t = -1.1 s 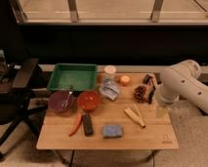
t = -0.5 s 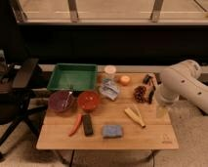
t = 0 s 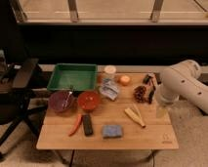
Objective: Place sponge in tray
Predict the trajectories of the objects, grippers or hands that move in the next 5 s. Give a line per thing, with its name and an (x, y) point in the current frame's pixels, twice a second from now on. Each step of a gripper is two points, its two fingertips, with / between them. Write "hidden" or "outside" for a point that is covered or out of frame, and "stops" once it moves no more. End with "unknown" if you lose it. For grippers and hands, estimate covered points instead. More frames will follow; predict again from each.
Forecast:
blue sponge: (112, 131) (112, 131) (112, 131) (112, 131) (112, 131) (112, 131) (112, 131) (112, 131) (112, 131) (113, 130) (114, 118)
robot's right gripper: (159, 118)/(154, 99) (159, 118)/(154, 99) (159, 118)/(154, 99) (156, 119)/(150, 100) (139, 122)/(132, 103) (133, 124)/(125, 106) (126, 128)/(118, 110) (120, 134)/(112, 116) (119, 138)/(112, 121) (118, 135)/(115, 126) (119, 121)/(119, 120)

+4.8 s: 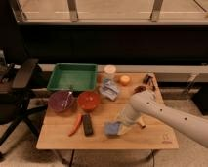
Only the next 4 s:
blue sponge: (114, 128) (114, 104) (111, 88) (109, 84) (98, 75) (95, 73) (91, 71) (87, 70) (82, 72)
robot's right gripper: (118, 129)/(117, 126) (118, 105)/(118, 104) (115, 89)/(115, 88) (114, 84)/(113, 83) (103, 75)/(102, 74) (100, 74)/(100, 73) (96, 71)/(96, 70) (93, 72)/(90, 66) (90, 79)/(84, 63)

